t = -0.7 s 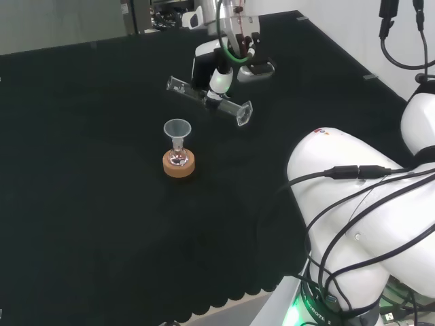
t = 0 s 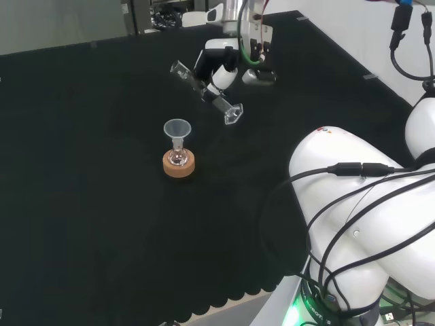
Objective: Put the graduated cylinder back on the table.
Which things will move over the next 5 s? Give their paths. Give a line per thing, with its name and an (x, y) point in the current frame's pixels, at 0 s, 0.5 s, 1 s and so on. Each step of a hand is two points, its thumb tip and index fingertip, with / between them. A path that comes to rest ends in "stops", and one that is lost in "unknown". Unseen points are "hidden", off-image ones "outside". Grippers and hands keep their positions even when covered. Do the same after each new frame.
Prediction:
glass graduated cylinder: (207, 93) (206, 90) (205, 86) (204, 91) (202, 96) (202, 100) (204, 101) (207, 103) (208, 104) stops
five-fingered robot hand: (205, 98)/(195, 79) (204, 94)/(195, 75) (203, 91)/(196, 71) (200, 96)/(196, 76) (198, 101)/(196, 81) (198, 104)/(197, 84) (200, 106)/(201, 86) (203, 107)/(204, 88) (204, 108)/(205, 89) stops

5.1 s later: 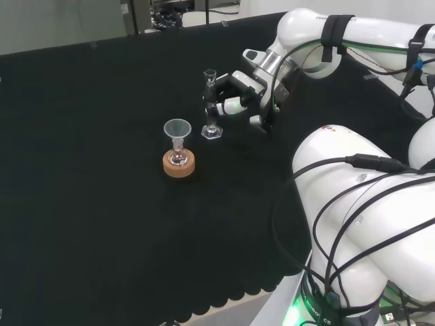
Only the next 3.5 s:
five-fingered robot hand: (207, 111)/(205, 93) (207, 110)/(205, 94) (207, 107)/(202, 92) (207, 104)/(201, 84) (206, 101)/(200, 76) (210, 92)/(204, 62) (223, 75)/(217, 39) (230, 65)/(225, 25)

